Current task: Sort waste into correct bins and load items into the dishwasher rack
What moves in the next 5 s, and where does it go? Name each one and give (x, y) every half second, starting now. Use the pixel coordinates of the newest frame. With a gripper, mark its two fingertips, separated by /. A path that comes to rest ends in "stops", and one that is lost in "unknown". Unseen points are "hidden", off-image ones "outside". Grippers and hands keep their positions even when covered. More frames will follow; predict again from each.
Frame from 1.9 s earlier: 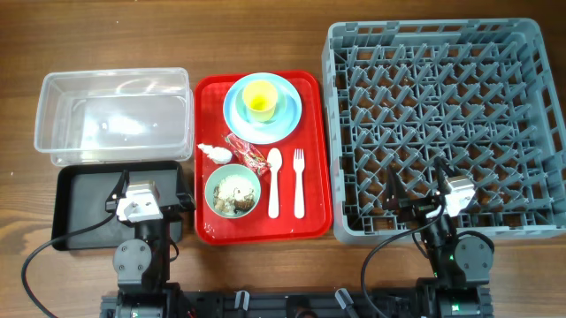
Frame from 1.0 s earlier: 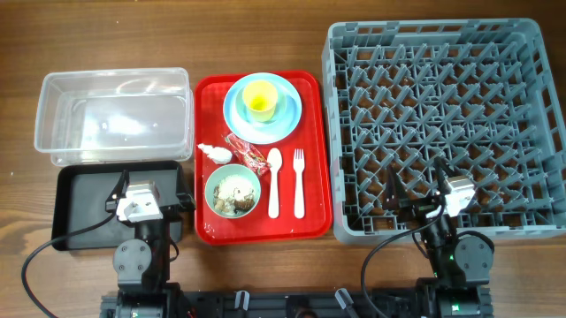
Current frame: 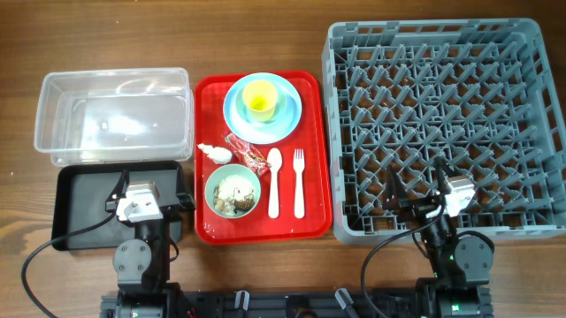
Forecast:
robot's left gripper: (127, 171)/(176, 165) (127, 171)/(176, 165) (125, 170)/(175, 164) (151, 164)/(200, 171) (144, 116)/(197, 121) (194, 154)/(194, 154) (230, 167)/(249, 164) (229, 162)/(243, 158) (257, 193)/(272, 192) (256, 192)/(268, 191) (251, 189)/(261, 188)

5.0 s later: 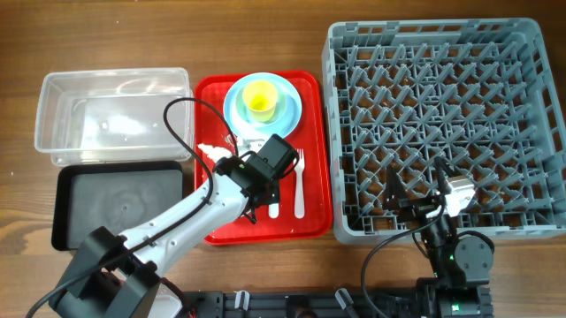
green bowl: (233, 191) (231, 192) (213, 193) (146, 184) (111, 182) (98, 181) (93, 173) (90, 171) hidden hidden hidden
rice and food scraps: hidden hidden hidden (144, 186) (109, 216) stops
robot's left gripper: (251, 189)/(261, 188) (256, 191)/(258, 191) (248, 188)/(248, 188) (162, 162)/(162, 162) (110, 169)/(110, 169) (91, 177)/(91, 177) (83, 170)/(83, 170) (81, 168)/(81, 168) (123, 146)/(123, 146) (263, 206)/(263, 206) (252, 214)/(269, 215)

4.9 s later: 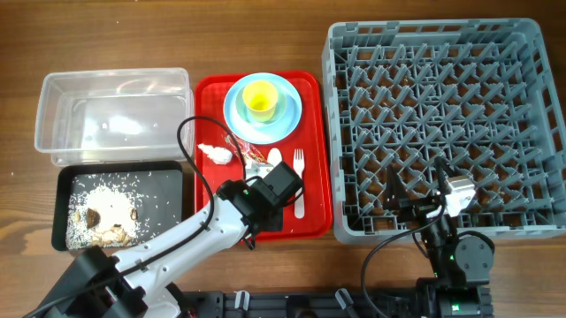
crumpled white napkin: (216, 154) hidden hidden hidden hidden (144, 138) stops
red wrapper: (248, 155) (248, 155) (248, 155) (248, 155) (248, 155) (248, 155) (248, 155) (248, 155) (247, 157) (238, 142) (208, 123)
robot's left gripper: (255, 214)/(266, 214) (226, 155)/(244, 150) (214, 160)/(226, 154) (222, 158)/(223, 158) (183, 113)/(183, 113) (136, 118)/(144, 106) (195, 144)/(208, 134) (241, 162)/(260, 154) (238, 162)/(256, 155) (244, 162)/(244, 162) (188, 120)/(188, 120)

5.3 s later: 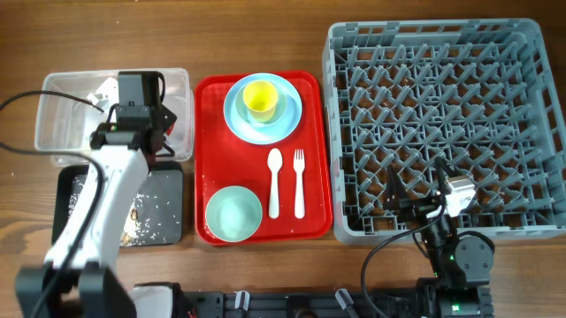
white plastic fork: (299, 183) (299, 183) (299, 183) (299, 183) (299, 183) (299, 183) (299, 183) (299, 183) (299, 183) (301, 184) (316, 171)
robot's left gripper: (146, 120)/(146, 120) (130, 115)/(156, 85) (140, 114)/(169, 80) stops
robot's right gripper: (391, 167)/(435, 158) (391, 167)/(435, 158) (391, 167)/(435, 158) (391, 167)/(435, 158) (391, 167)/(435, 158) (399, 157)/(442, 153) (374, 90)/(384, 90) (301, 149)/(309, 147) (298, 193)/(309, 190) (289, 181)/(305, 177) (300, 185)/(303, 184)

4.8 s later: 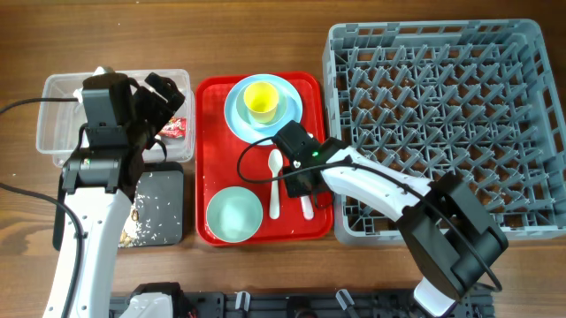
white plastic fork: (302, 185) (339, 150) (376, 116) (387, 106) (381, 112) (375, 118) stops
white plastic spoon: (274, 183) (274, 183) (274, 183) (274, 183) (274, 183) (274, 183) (278, 183) (286, 185) (296, 172) (304, 163) (387, 96)
robot's right gripper: (299, 185)/(304, 184) (295, 171)/(298, 171) (357, 113)/(361, 112) (378, 97)/(382, 97) (354, 111)/(370, 110) (264, 172)/(282, 168) (274, 181)/(284, 177) (285, 182)/(295, 179) (294, 183)/(296, 182) (313, 130)/(315, 129) (388, 83)/(389, 83)

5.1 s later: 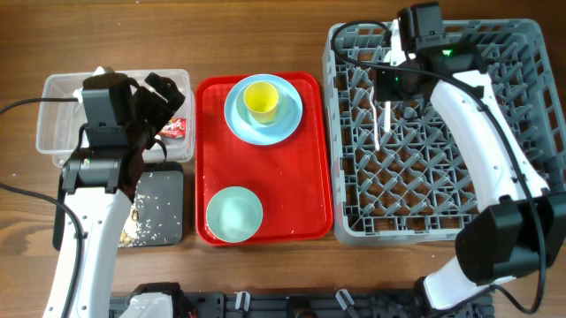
white plastic spoon: (387, 96) (371, 114) (363, 112) stops
yellow cup: (260, 100) (260, 100) (260, 100) (260, 100) hidden hidden hidden hidden (373, 35) (363, 61) (369, 73)
robot's right gripper: (384, 86)/(386, 86) (362, 99)/(374, 99) (338, 95)/(354, 93) (276, 110)/(291, 102) (250, 100)/(265, 89) (237, 109)/(249, 98) (252, 107)/(257, 103) (256, 82)/(257, 82) (383, 22)/(383, 22) (373, 56)/(373, 57) (387, 64)/(388, 65)

